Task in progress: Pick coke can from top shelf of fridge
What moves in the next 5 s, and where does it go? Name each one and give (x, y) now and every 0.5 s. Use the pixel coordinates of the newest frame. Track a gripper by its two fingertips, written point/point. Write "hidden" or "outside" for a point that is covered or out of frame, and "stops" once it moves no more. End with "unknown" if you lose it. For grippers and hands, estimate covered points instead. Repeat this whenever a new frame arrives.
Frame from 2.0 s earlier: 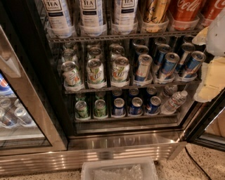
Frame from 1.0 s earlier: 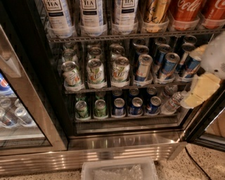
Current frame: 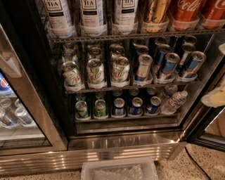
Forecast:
gripper: (203, 101)/(220, 48) (214, 99)/(224, 50) (217, 98)/(224, 51) (209, 82)/(224, 42) (207, 69)/(224, 32) (197, 67)/(220, 30) (168, 59)/(207, 26) (154, 50)/(200, 21) (139, 40)/(193, 15) (139, 39)/(200, 11) (143, 34)/(217, 4)

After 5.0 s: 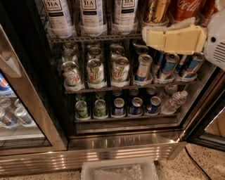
gripper: (143, 34)/(217, 4) (143, 34)/(214, 6) (143, 35)/(212, 8) (142, 35)/(210, 10) (143, 34)/(210, 12) (148, 30)/(212, 12) (161, 22)/(218, 8) (166, 18)/(214, 6) (163, 18)/(210, 5) (164, 16)/(211, 5) (164, 18)/(208, 7)

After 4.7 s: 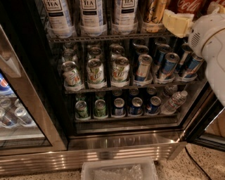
gripper: (164, 16)/(211, 6) (163, 18)/(207, 8) (166, 16)/(209, 7) (170, 12)/(213, 4) (174, 7)/(218, 2) (174, 7)/(218, 2) (175, 7)/(216, 2) (174, 5)/(213, 1) (174, 4)/(212, 1) (174, 4)/(210, 1) (174, 3)/(208, 1)

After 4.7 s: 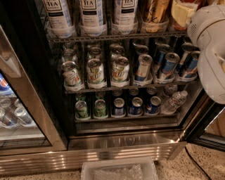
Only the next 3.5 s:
red coke can: (187, 9) (187, 8) (187, 8) (187, 8) (187, 8) (190, 7) (198, 4) (207, 2)

